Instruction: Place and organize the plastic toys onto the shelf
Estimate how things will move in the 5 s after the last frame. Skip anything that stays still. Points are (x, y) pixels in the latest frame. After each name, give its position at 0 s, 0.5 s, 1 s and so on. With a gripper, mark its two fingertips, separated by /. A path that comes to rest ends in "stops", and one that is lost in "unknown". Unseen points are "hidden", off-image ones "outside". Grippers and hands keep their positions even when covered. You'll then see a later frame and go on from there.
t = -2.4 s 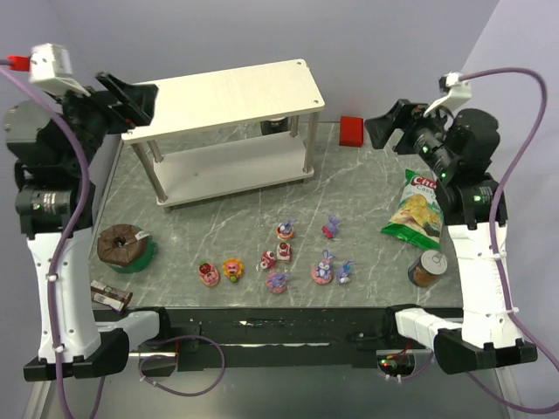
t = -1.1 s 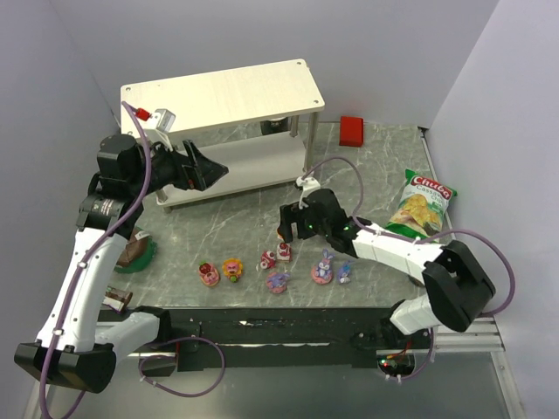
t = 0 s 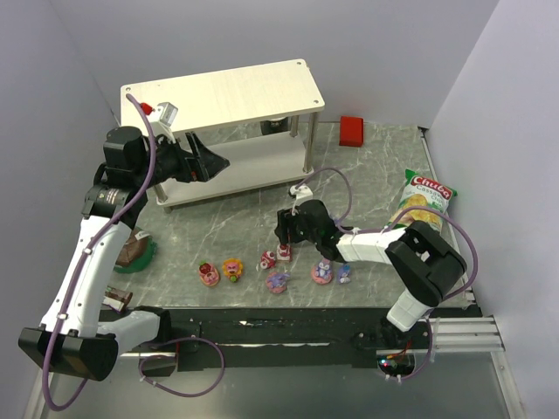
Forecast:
robot's left gripper: (205, 160)/(228, 161) (204, 160)/(227, 161) (200, 158)/(224, 160) (200, 155)/(225, 154) (196, 145)/(222, 144) (197, 126)/(223, 130) stops
robot's right gripper: (276, 231)/(291, 225) (277, 229)/(291, 225) (276, 199)/(292, 196) (287, 147)/(306, 147) (303, 101)/(322, 102) (299, 97)/(318, 95) (291, 98)/(309, 95) (287, 91)/(304, 89) (284, 87)/(304, 86) (280, 84)/(304, 81) (277, 83)/(307, 79)

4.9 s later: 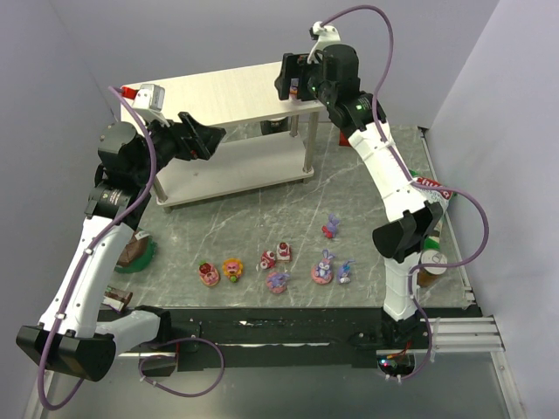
lying purple bunny with pink donut base: (278, 282) (278, 282) (278, 282) (278, 282) (278, 282) (278, 282) (280, 281) (283, 275) (286, 210) (265, 153) (255, 115)
robot's left gripper: (197, 126)/(223, 129) (190, 126)/(218, 126) (208, 138)/(234, 147) (266, 220)/(282, 238) (274, 259)/(284, 274) (278, 270)/(286, 281) (281, 274)/(284, 278) (283, 265)/(283, 265) (283, 199)/(284, 199) (259, 133)/(259, 133) (251, 101)/(251, 101)
robot's right gripper: (276, 83)/(306, 79) (280, 75)/(311, 71) (310, 95)/(343, 93) (323, 149)/(354, 150) (329, 154)/(361, 157) (331, 165)/(361, 168) (337, 168)/(368, 172) (340, 167)/(371, 171) (341, 164)/(372, 169) (345, 158)/(377, 163) (344, 156)/(373, 161)

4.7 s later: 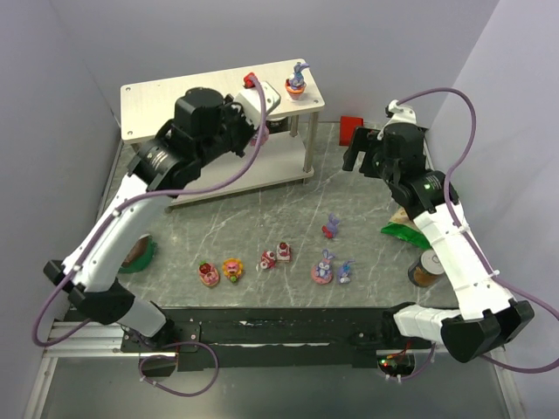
lying purple bunny with pink donut base: (259, 134) (252, 106) (255, 104) (258, 99) (259, 94) stops
robot's left gripper: (255, 123)/(255, 123) (249, 94)/(249, 94) (254, 95)/(254, 95) (257, 89)/(257, 90) (254, 85)/(261, 96) (244, 76)/(265, 105) (222, 122)/(249, 147) (276, 205)/(293, 227) (317, 243)/(326, 259) (326, 250)/(332, 260) (328, 256)/(330, 258)
robot's right gripper: (346, 154)/(378, 159) (340, 157)/(369, 163) (337, 157)/(365, 162) (335, 155)/(363, 159) (332, 158)/(360, 162) (331, 159)/(358, 162) (330, 159)/(358, 165) (331, 177)/(358, 184) (347, 168)/(375, 176) (355, 176)/(384, 184) (364, 179)/(393, 188)

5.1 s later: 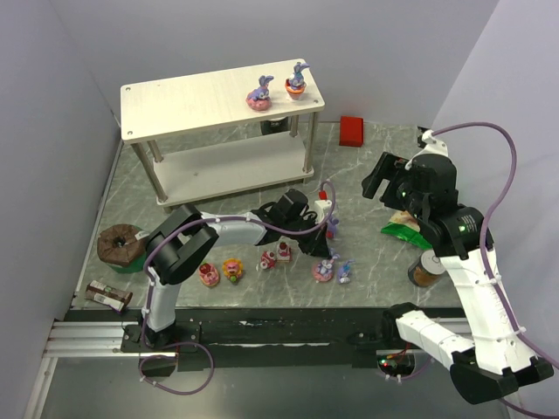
sitting purple bunny with pink donut base: (325, 267) (320, 253) (290, 168) (236, 129) (213, 99) (216, 102) (216, 102) (216, 101) (215, 100) stops
robot's left gripper: (330, 257)/(330, 257) (324, 242)/(324, 242) (291, 151)/(291, 151) (233, 116)/(233, 116) (211, 82)/(211, 82) (212, 88)/(212, 88) (209, 87)/(210, 87) (211, 89)/(213, 89) (212, 86)/(213, 85) (208, 85)/(209, 85) (204, 85)/(205, 84)
robot's right gripper: (365, 181)/(395, 190) (365, 181)/(395, 190) (360, 178)/(389, 187) (354, 174)/(383, 183) (349, 175)/(377, 182) (347, 174)/(376, 181) stops

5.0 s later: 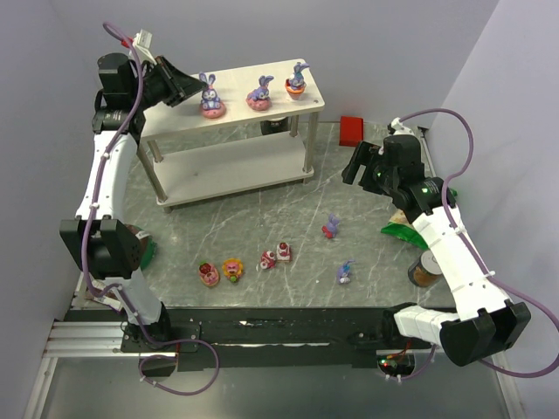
robot's left gripper: (205, 85)/(206, 84) (208, 84)/(210, 83) (208, 82)/(210, 80) (192, 86)/(209, 76) (185, 100)/(196, 95) (188, 106)/(192, 104) (196, 106)/(199, 104) (198, 107)/(201, 106) (197, 111)/(200, 110) (191, 120)/(202, 117) (243, 165)/(260, 176)
robot's right gripper: (344, 172)/(372, 181) (344, 173)/(371, 181) (344, 175)/(371, 184) (343, 176)/(370, 184) (342, 179)/(369, 187) (342, 179)/(369, 187) (342, 179)/(369, 187) (342, 180)/(369, 188) (342, 182)/(368, 190) (338, 187)/(364, 194) (327, 212)/(351, 216)

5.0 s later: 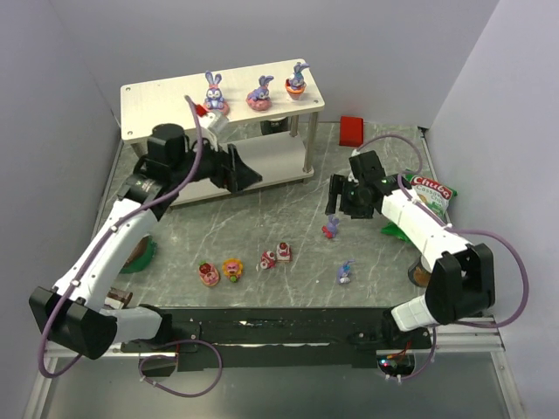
small purple bunny with red strawberry: (331, 227) (330, 228) (330, 230) hidden hidden hidden (323, 197) (268, 154) (214, 129) (182, 118) (176, 112)
robot's left gripper: (243, 165)/(260, 176) (265, 172)/(280, 185) (277, 177)/(293, 192) (304, 187)/(326, 205) (314, 186)/(336, 203) (315, 189)/(333, 202) (318, 192)/(329, 201) (270, 150)/(280, 159) (221, 122)/(229, 133) (189, 115)/(194, 122) (185, 108)/(189, 115)
robot's right gripper: (327, 212)/(351, 216) (328, 220)/(332, 220) (331, 220)/(331, 220) (329, 193)/(329, 193) (326, 196)/(326, 196) (330, 192)/(330, 192) (321, 181)/(339, 193) (343, 161)/(362, 176) stops

